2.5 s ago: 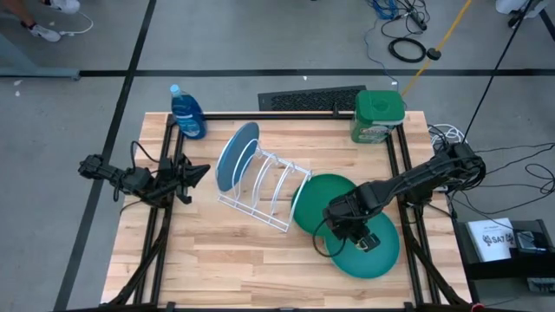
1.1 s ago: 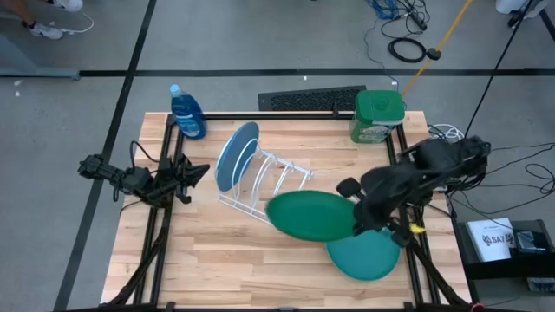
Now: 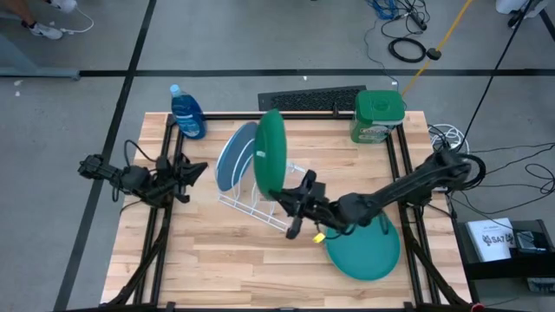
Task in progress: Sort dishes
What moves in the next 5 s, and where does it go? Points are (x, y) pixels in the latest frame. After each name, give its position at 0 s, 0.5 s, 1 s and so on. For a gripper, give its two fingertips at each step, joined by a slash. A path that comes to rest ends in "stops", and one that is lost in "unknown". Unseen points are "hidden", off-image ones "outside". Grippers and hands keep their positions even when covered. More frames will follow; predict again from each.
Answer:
dark green plate: (271, 155) (267, 164) (263, 172) (259, 180) (253, 185) (253, 179) (252, 174) (253, 172) stops
robot's right gripper: (269, 189)/(269, 189) (261, 184)/(261, 184) (255, 183)/(256, 182) (253, 184)/(259, 178) (249, 174)/(256, 167) (242, 169)/(251, 160) (241, 177)/(250, 164) (247, 199)/(251, 183) (310, 251)/(313, 239) (330, 272)/(334, 261) (336, 274)/(339, 263)

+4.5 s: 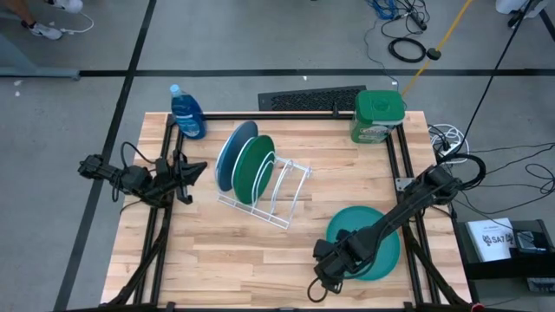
teal plate: (362, 243) (361, 243) (356, 237) (348, 228) (340, 219) (307, 174) (268, 167) (251, 170) (263, 173) (269, 181) (269, 181)
robot's right gripper: (330, 272)/(334, 261) (336, 274)/(339, 263) (338, 268)/(338, 267) (343, 263)/(344, 263) (333, 250)/(333, 250) (299, 215)/(299, 215) (253, 211)/(253, 211) (239, 206)/(239, 206) (245, 205)/(245, 205) (246, 205)/(249, 202) (242, 208)/(249, 199)

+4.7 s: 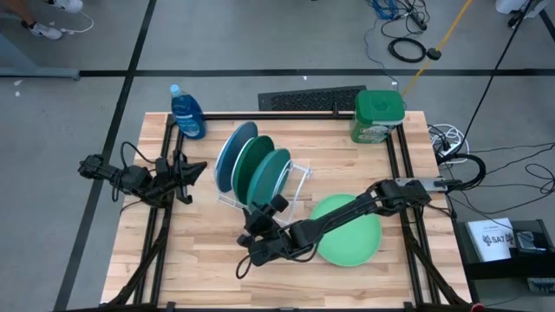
light green plate: (344, 230) (344, 230) (344, 230) (344, 230) (344, 230) (344, 230) (336, 220) (327, 193) (317, 168) (296, 162) (270, 159)
robot's right gripper: (244, 207)/(250, 200) (247, 205)/(254, 196) (253, 201)/(263, 191) (261, 217)/(269, 204) (313, 252)/(321, 239) (315, 256)/(323, 246) (314, 244)/(315, 244) (311, 217)/(311, 217) (302, 195)/(302, 195) (276, 186)/(276, 186) (248, 186)/(248, 186)

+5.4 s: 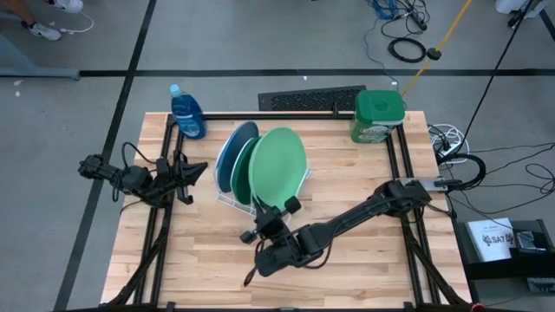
light green plate: (277, 169) (280, 170) (282, 170) (284, 172) (285, 180) (285, 189) (286, 189) (290, 187) (293, 186) stops
robot's right gripper: (255, 196)/(255, 195) (257, 198)/(258, 198) (259, 198)/(259, 198) (259, 198)/(259, 198) (261, 198)/(262, 197) (256, 202)/(264, 197) (259, 200)/(270, 191) (262, 202)/(276, 190) (276, 193)/(291, 182) (284, 201)/(298, 187) (276, 219)/(286, 202)

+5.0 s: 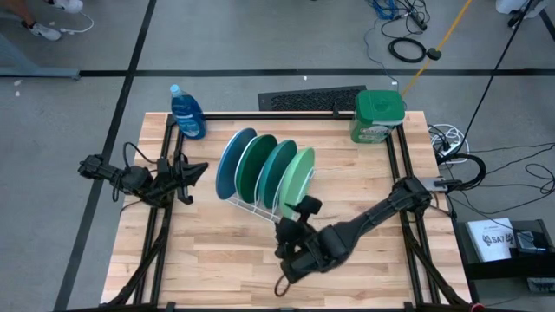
robot's left gripper: (206, 165)/(206, 165) (208, 171)/(208, 171) (206, 171)/(206, 171) (204, 169)/(204, 169) (206, 172)/(206, 172) (209, 177)/(209, 177) (212, 180)/(212, 180) (212, 181)/(212, 181) (215, 178)/(215, 178) stops
robot's right gripper: (276, 219)/(286, 202) (297, 228)/(301, 221) (300, 232)/(300, 232) (271, 243)/(271, 243) (350, 204)/(350, 204) (357, 203)/(357, 203) stops

